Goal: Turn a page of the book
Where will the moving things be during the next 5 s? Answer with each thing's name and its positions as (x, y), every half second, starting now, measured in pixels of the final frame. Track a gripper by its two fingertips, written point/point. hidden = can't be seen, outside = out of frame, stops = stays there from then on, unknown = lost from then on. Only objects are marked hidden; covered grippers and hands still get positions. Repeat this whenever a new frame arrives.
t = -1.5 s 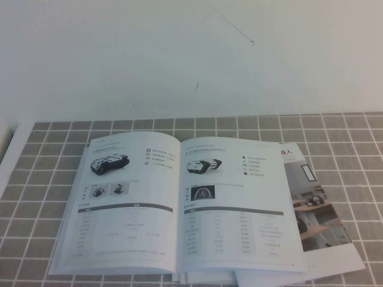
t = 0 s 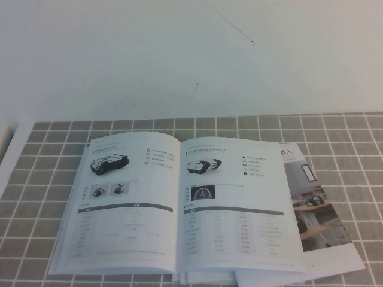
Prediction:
robot's left gripper: outside outside outside (14, 134)/(14, 134) (108, 180)/(108, 180) (116, 206)/(116, 206) (118, 205)/(118, 205) (122, 206)/(122, 206) (124, 206)/(124, 206) stops
robot's right gripper: outside outside outside outside (306, 198)/(306, 198) (277, 202)/(294, 194) (270, 216)/(291, 213) (255, 197)/(275, 195) (259, 197)/(278, 196) (257, 204)/(276, 205) (234, 191)/(249, 194)

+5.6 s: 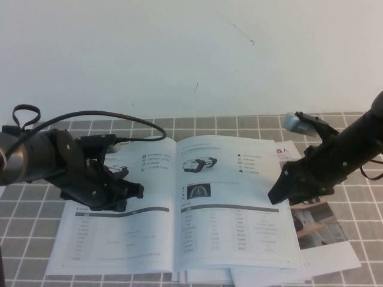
robot's left gripper: (126, 206)/(126, 206) (126, 206)/(126, 206) (126, 206)/(126, 206) (126, 207)/(126, 207) (128, 207)/(128, 207) (128, 207)/(128, 207) (128, 207)/(128, 207) (143, 190)/(143, 190) (143, 210)/(143, 210) stops
robot's right gripper: (270, 201)/(287, 201) (247, 204)/(262, 206) (258, 202)/(273, 203) (270, 213)/(287, 212) (242, 201)/(257, 204) (231, 190)/(244, 195) (251, 193)/(266, 193) (264, 199)/(280, 198) (265, 200)/(282, 199) (258, 200)/(275, 200) (243, 191)/(257, 194)

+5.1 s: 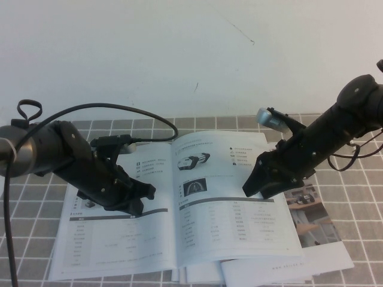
open book with robot pictures: (174, 204) (174, 204) (173, 204) (173, 203) (174, 199) (175, 195) (174, 195) (173, 196) stops
robot's left gripper: (144, 211)/(144, 211) (144, 211)/(144, 211) (145, 210)/(145, 210) (145, 210)/(145, 210) (145, 210)/(145, 210) (145, 210)/(145, 210) (148, 204)/(148, 204) (138, 155)/(138, 155) (190, 226)/(190, 226) (290, 250)/(290, 250) (261, 250)/(261, 250)
robot's right gripper: (246, 193)/(260, 194) (259, 193)/(276, 192) (262, 196)/(279, 196) (258, 193)/(274, 193) (231, 173)/(244, 178) (213, 139)/(223, 148) (213, 132)/(222, 142) (200, 133)/(209, 143) (186, 130)/(194, 141) stops

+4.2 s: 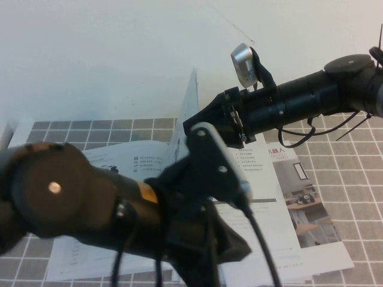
robot's left gripper: (247, 257)/(247, 257) (284, 251)/(284, 251) (251, 241)/(251, 241) (232, 228)/(232, 228) (203, 211)/(203, 211) (152, 232)/(152, 232) (153, 238)/(153, 238) (89, 155)/(89, 155) (16, 184)/(16, 184) (24, 183)/(24, 183) (25, 177)/(25, 177)
robot's right gripper: (185, 128)/(194, 140) (185, 128)/(194, 140) (186, 131)/(195, 142) (202, 125)/(211, 132) (237, 208)/(237, 207) (248, 223)/(248, 223) (250, 221)/(250, 221) (320, 122)/(320, 122) outside outside outside

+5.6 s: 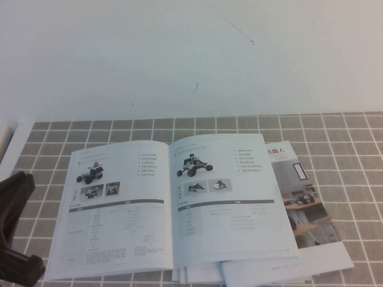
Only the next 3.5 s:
robot's left gripper: (25, 176)/(25, 176) outside outside outside stops

